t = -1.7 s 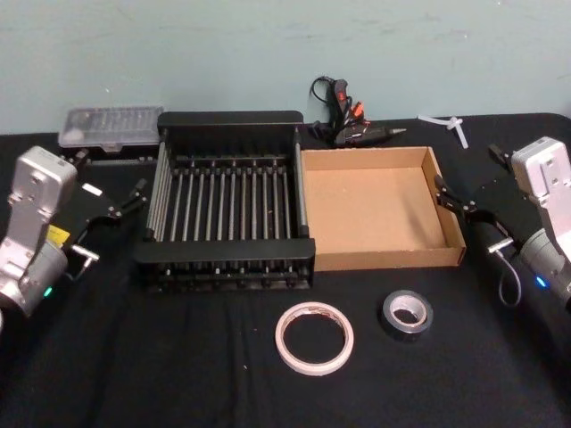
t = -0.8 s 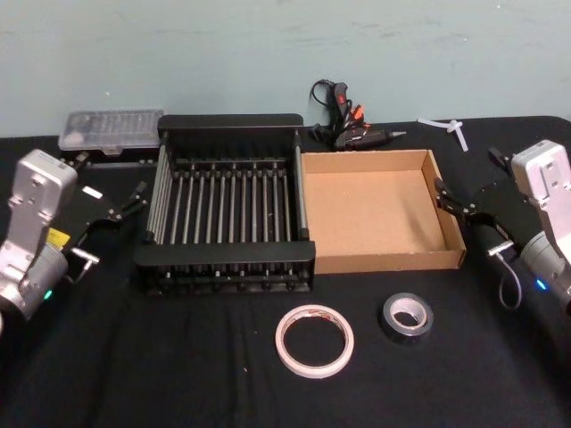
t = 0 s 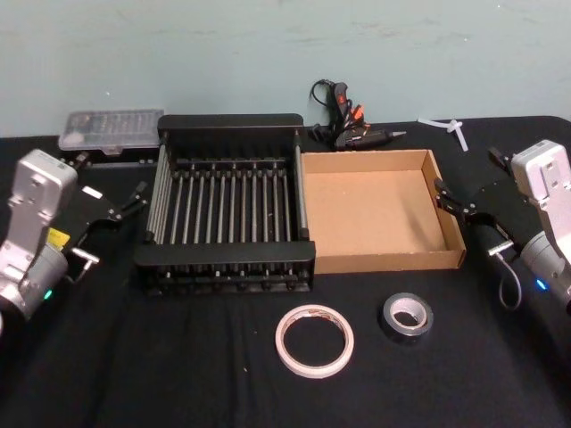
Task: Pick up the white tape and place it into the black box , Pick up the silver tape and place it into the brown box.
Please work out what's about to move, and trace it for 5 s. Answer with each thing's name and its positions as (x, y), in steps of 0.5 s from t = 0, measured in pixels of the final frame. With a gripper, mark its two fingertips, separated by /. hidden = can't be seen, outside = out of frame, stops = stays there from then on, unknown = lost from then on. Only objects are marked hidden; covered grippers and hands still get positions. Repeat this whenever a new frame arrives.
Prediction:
robot's right gripper: (436, 173)/(486, 146) (436, 172)/(486, 146) (431, 173)/(482, 148) (419, 191)/(469, 167) (415, 229)/(463, 204) (413, 263)/(460, 239) (406, 285)/(452, 260) (401, 294)/(446, 269) (399, 299)/(443, 274) (400, 299)/(443, 275) (408, 293)/(433, 279)

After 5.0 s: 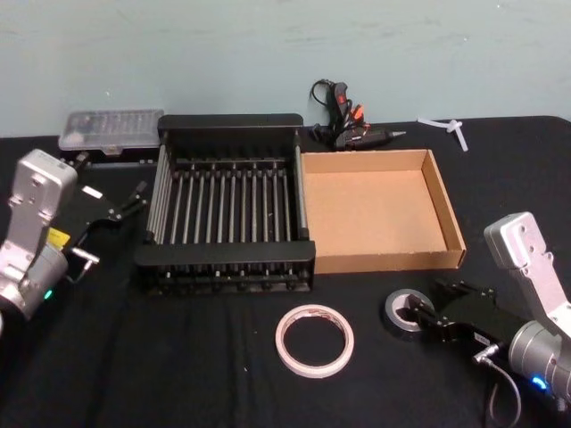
silver tape roll: (409, 315) (413, 313) (414, 290) (414, 263) (400, 212) (384, 180) (374, 176) (370, 190) (369, 198) (368, 205) (368, 205)
robot's right gripper: (408, 293)/(433, 279) (419, 289)/(427, 285) (417, 281)/(424, 277) (419, 243)/(426, 238) (408, 188)/(416, 183) (390, 155)/(398, 151) (379, 156)/(386, 153) (375, 171)/(382, 168) (374, 178)/(381, 175) (367, 179)/(385, 172) (357, 183)/(395, 168)

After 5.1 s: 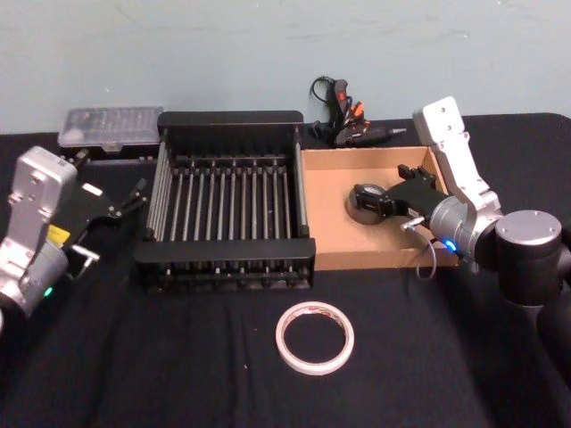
robot's right gripper: (356, 184)/(396, 167) (355, 184)/(398, 167) (359, 173)/(403, 155) (362, 188)/(405, 161) (360, 248)/(399, 211) (343, 295)/(379, 255) (325, 311)/(360, 271) (315, 312)/(351, 274) (308, 313)/(343, 273) (306, 318)/(339, 278) (305, 321)/(339, 281)

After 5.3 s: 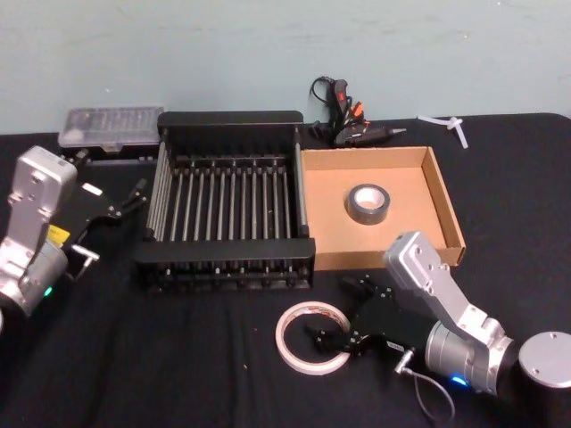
white tape roll: (314, 340) (314, 340) (314, 340) (314, 340) (315, 339) (316, 331) (318, 310) (315, 281) (294, 221) (272, 169) (259, 171)
robot's right gripper: (306, 322)/(340, 282) (306, 323)/(339, 282) (308, 319)/(336, 285) (317, 309)/(329, 295) (324, 305)/(327, 301) (324, 298)/(327, 294) (326, 283)/(329, 279) (326, 242)/(330, 237) (303, 183)/(307, 179) (286, 138)/(290, 135) (263, 134)/(267, 131)

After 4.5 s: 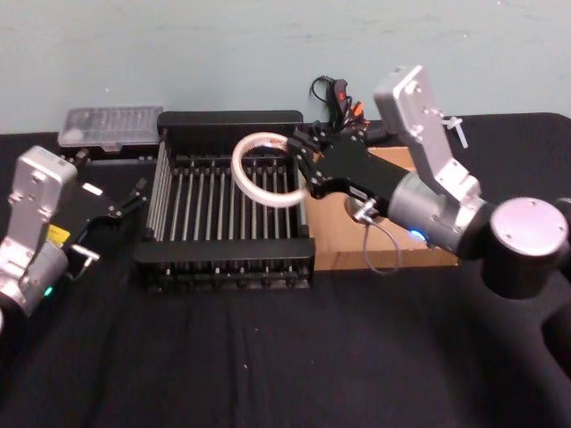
white tape roll: (272, 169) (259, 171) (247, 173) (249, 182) (264, 195) stops
robot's right gripper: (286, 138)/(290, 135) (263, 134)/(267, 131) (254, 147)/(257, 144) (252, 148)/(258, 144) (242, 154)/(265, 135) (233, 161)/(274, 129) (235, 157)/(277, 126) (279, 124)/(326, 97) (356, 111)/(406, 89) (394, 142)/(444, 124) (396, 170)/(444, 153)

